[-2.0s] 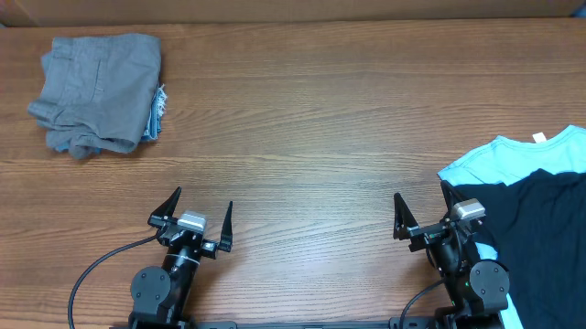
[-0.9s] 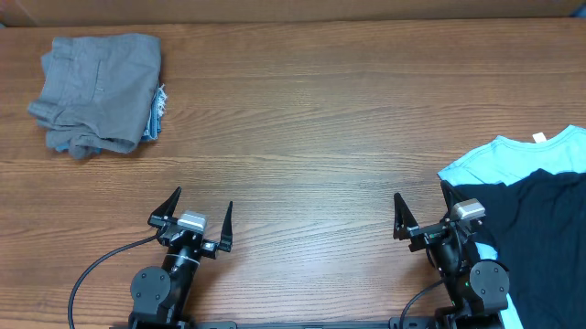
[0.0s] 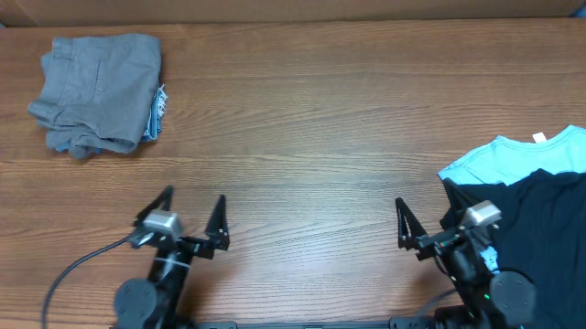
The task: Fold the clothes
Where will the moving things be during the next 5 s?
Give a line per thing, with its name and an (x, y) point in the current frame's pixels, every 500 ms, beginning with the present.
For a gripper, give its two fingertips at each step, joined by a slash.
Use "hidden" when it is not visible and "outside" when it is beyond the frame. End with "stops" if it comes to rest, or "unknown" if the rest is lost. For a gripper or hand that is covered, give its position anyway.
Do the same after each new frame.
black t-shirt: (540, 245) (540, 245) (540, 245) (540, 245) (540, 245) (540, 245) (544, 242) (551, 234) (550, 234) (541, 239) (541, 240)
robot's left gripper: (170, 187)/(218, 194) (139, 171)/(196, 168) (174, 159)/(225, 160) (182, 158)/(232, 159) stops
robot's right gripper: (399, 200)/(444, 181) (396, 172)/(441, 168) (404, 141)/(448, 154) (517, 158)/(538, 187) (502, 183)/(517, 203) (503, 197)/(507, 203) (510, 197)/(510, 197) (534, 172)/(534, 172) (531, 161)/(539, 175) (512, 165)/(529, 194) (502, 200)/(502, 200)

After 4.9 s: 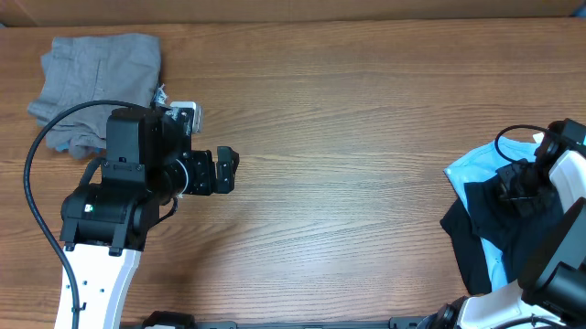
black t-shirt: (541, 240) (541, 239) (541, 239) (541, 239) (534, 234) (497, 214) (441, 195) (391, 186) stops
robot's left gripper: (185, 156)/(234, 156) (185, 156)/(234, 156) (185, 156)/(234, 156) (185, 156)/(234, 156) (185, 156)/(234, 157) (185, 157)/(234, 157) (122, 145)/(188, 144) (136, 136)/(199, 135) (256, 115)/(288, 120) (296, 109)/(319, 116) (312, 123)/(317, 125)
robot's right gripper: (500, 197)/(503, 201) (537, 154)/(537, 154) (526, 141)/(549, 177) (514, 161)/(529, 195) (521, 182)/(522, 182) (524, 113)/(524, 113) (298, 120)/(323, 118) (360, 98)/(400, 107) (435, 112)/(476, 130) (426, 127)/(467, 145) (420, 132)/(460, 149)

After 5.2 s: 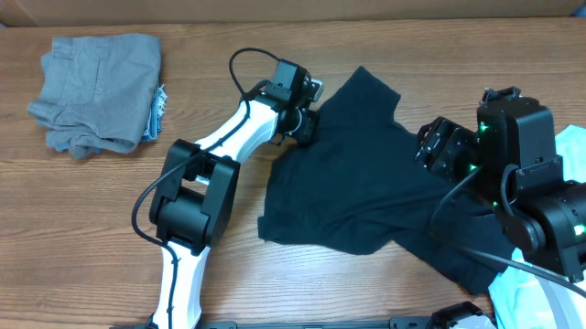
black t-shirt: (391, 186) (299, 164) (295, 164) (293, 164) (293, 164) (293, 164) (296, 161) (307, 155) (313, 151) stops
robot's left gripper: (307, 126)/(307, 126) (194, 105)/(200, 105) (185, 89)/(209, 88) (172, 115)/(201, 114) (168, 128)/(202, 127) (167, 128)/(203, 126) (165, 125)/(204, 124) (164, 130)/(206, 128) (168, 133)/(205, 132) (176, 157)/(207, 154) (167, 166)/(198, 163)
robot's right gripper: (422, 135)/(461, 152) (426, 134)/(467, 153) (425, 124)/(457, 139) (421, 139)/(441, 149) (415, 142)/(426, 148) (414, 144)/(422, 149) (422, 130)/(422, 130) (436, 55)/(464, 73) (438, 105)/(461, 121) (432, 194)/(454, 208) (446, 226)/(446, 227)

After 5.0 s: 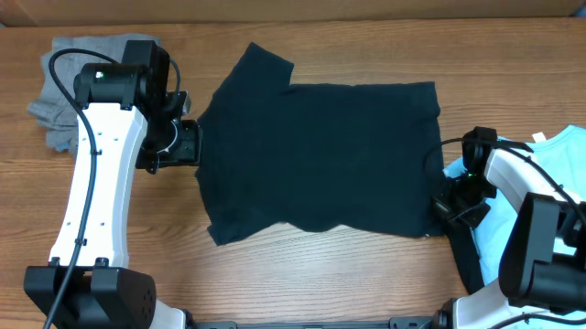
black t-shirt: (314, 153) (319, 155) (325, 158) (326, 159) (315, 161) (287, 165) stops
robot's left gripper: (167, 166)/(199, 162) (152, 174)/(186, 167) (190, 191)/(211, 184) (200, 194)/(215, 188) (199, 189)/(199, 189) (151, 177)/(169, 165) (148, 178)/(167, 168) (147, 206)/(170, 194) (201, 244)/(226, 234) (199, 237)/(207, 234) (206, 212)/(206, 212)
robot's right gripper: (444, 225)/(444, 225) (452, 205)/(465, 216) (438, 162)/(457, 178) (434, 161)/(454, 177) (434, 162)/(454, 178) (430, 170)/(450, 186) (413, 216)/(432, 232) (412, 215)/(430, 231) (412, 211)/(430, 227) stops

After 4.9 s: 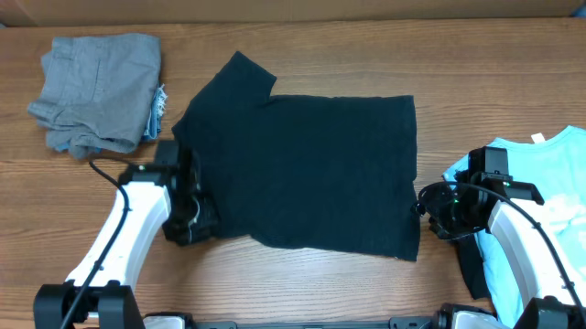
robot's left gripper: (207, 227)/(207, 227) (195, 180)/(212, 173) (200, 210)/(212, 208) (211, 214)/(232, 214) (223, 212)/(225, 212) (216, 208)/(220, 207) (205, 215)/(228, 212) (203, 208)/(231, 205) (203, 204)/(231, 201) stops
robot's right gripper: (412, 210)/(431, 226) (412, 210)/(431, 226) (412, 209)/(431, 225) (412, 208)/(431, 224) (412, 208)/(431, 225) (412, 209)/(431, 226) (413, 211)/(433, 228) (396, 233)/(413, 249) (405, 236)/(405, 236) (402, 231)/(411, 239) (402, 240)/(402, 240)

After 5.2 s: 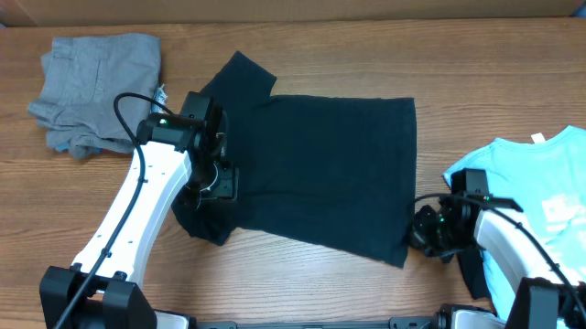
robot's left gripper: (202, 200)/(232, 197) (199, 207)/(231, 204) (202, 247)/(227, 243) (215, 260)/(232, 254) (211, 264)/(212, 264) (183, 248)/(200, 243) (228, 235)/(240, 234) (223, 260)/(248, 258) (218, 244)/(232, 240) (232, 260)/(232, 260) (230, 259)/(244, 256)
robot's right gripper: (407, 240)/(407, 240) (429, 218)/(439, 226) (428, 215)/(444, 228) (427, 212)/(445, 227) (427, 212)/(445, 228) (427, 212)/(445, 227) (426, 209)/(446, 227) (426, 209)/(446, 226) (426, 210)/(446, 228) stops

